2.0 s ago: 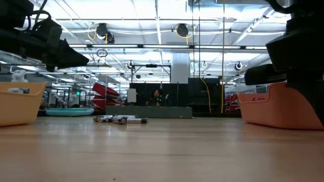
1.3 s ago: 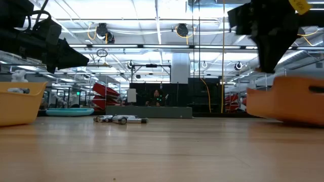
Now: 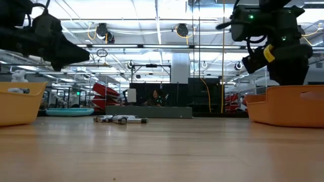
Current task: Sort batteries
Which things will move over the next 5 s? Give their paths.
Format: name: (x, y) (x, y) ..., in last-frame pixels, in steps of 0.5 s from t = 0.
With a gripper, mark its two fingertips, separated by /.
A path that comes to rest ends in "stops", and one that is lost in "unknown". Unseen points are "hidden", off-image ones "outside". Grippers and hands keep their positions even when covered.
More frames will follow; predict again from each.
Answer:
yellow plastic basket: (16, 103) (16, 103) (16, 103) (16, 103) (16, 103) (17, 103) (24, 102) (29, 100) stops
robot's left gripper: (89, 58)/(89, 54) (96, 54)/(97, 49) (91, 65)/(89, 62) (71, 65)/(69, 59) (46, 72)/(42, 66) (38, 95)/(31, 96) (57, 98)/(52, 103) (64, 86)/(60, 91) (108, 67)/(108, 65) (126, 85)/(124, 84) (122, 103)/(114, 106)
robot's right gripper: (294, 105)/(293, 106) (251, 84)/(251, 85) (190, 80)/(191, 81) (152, 84)/(156, 83) (160, 89)/(163, 88) (160, 91)/(163, 90) (159, 91)/(161, 90) (159, 92)/(162, 91) (160, 93)/(162, 93) (164, 88)/(166, 88) (180, 83)/(183, 83)

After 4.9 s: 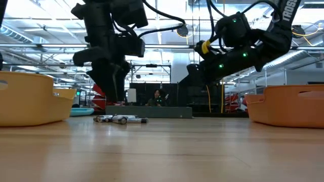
silver and black battery: (119, 120) (119, 120) (119, 120) (115, 121) (97, 69) hidden hidden hidden hidden hidden hidden
robot's left gripper: (122, 102)/(116, 104) (125, 110)/(113, 113) (123, 123)/(109, 128) (116, 127)/(113, 128) (105, 66)/(103, 65) (62, 70)/(62, 69) (69, 77)/(69, 76) (92, 96)/(94, 97) (107, 105)/(108, 108) (130, 101)/(132, 101) (131, 111)/(132, 112)
robot's right gripper: (179, 83)/(183, 83) (180, 84)/(183, 84) (179, 84)/(182, 84) (179, 84)/(182, 84) (180, 88)/(183, 87) stops

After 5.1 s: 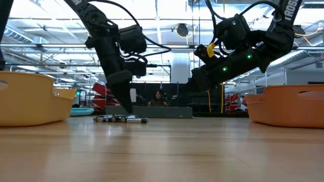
robot's left gripper: (130, 112)/(131, 112) (129, 112)/(129, 113) (125, 122)/(124, 123) (124, 122)/(124, 123) (82, 77)/(82, 76) (60, 83)/(59, 84) (111, 94)/(112, 96) (122, 108)/(122, 109) (127, 109)/(127, 110) (128, 113)/(128, 115) (124, 125)/(123, 127)

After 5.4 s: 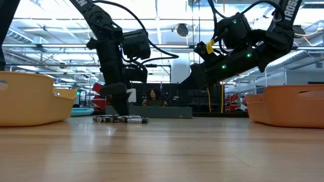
dark cylindrical battery: (121, 118) (98, 105) (75, 91) (61, 83) hidden hidden hidden hidden hidden hidden hidden
black and copper battery: (98, 119) (98, 119) (98, 119) (98, 119) (98, 119) (98, 119) (98, 119) (98, 119) (98, 119) (98, 119) (86, 119)
robot's left gripper: (125, 120)/(125, 121) (95, 81)/(95, 80) (80, 79)/(79, 79) (36, 99)/(35, 99) (15, 119)/(14, 119) (43, 103)/(41, 102) (68, 93)/(66, 92) (86, 102)/(86, 101) (100, 109)/(101, 108) (103, 112)/(103, 112) (101, 118)/(99, 118)

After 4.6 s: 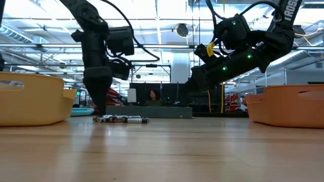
yellow plastic basket: (32, 100) (32, 100) (30, 100) (28, 100) (24, 101) (24, 101) (24, 101) (24, 101) (24, 101) (24, 101) (26, 97)
black and copper battery: (98, 119) (84, 118) (80, 119) (76, 119) (76, 119) (77, 119) (80, 111) (62, 70) hidden hidden hidden
robot's left gripper: (103, 114)/(103, 114) (99, 118)/(97, 118) (88, 104)/(81, 104) (73, 103)/(63, 102) (79, 102)/(69, 103) (82, 119)/(72, 122) (90, 107)/(88, 108) (56, 74)/(55, 74) (15, 105)/(12, 105) (25, 106)/(20, 107) (34, 108)/(28, 111)

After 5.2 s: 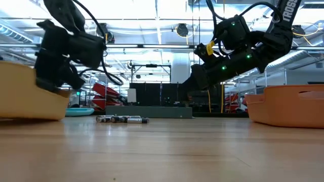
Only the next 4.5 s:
yellow plastic basket: (27, 94) (42, 97) (57, 100) (69, 102) (57, 102) (56, 102) (55, 102) stops
robot's left gripper: (38, 113)/(34, 116) (63, 115)/(59, 119) (95, 104)/(91, 109) (83, 94)/(78, 99) (75, 95)/(66, 100) (107, 74)/(102, 79) (120, 94)/(116, 96) (110, 97)/(106, 99) (115, 94)/(109, 94) (110, 111)/(106, 112)

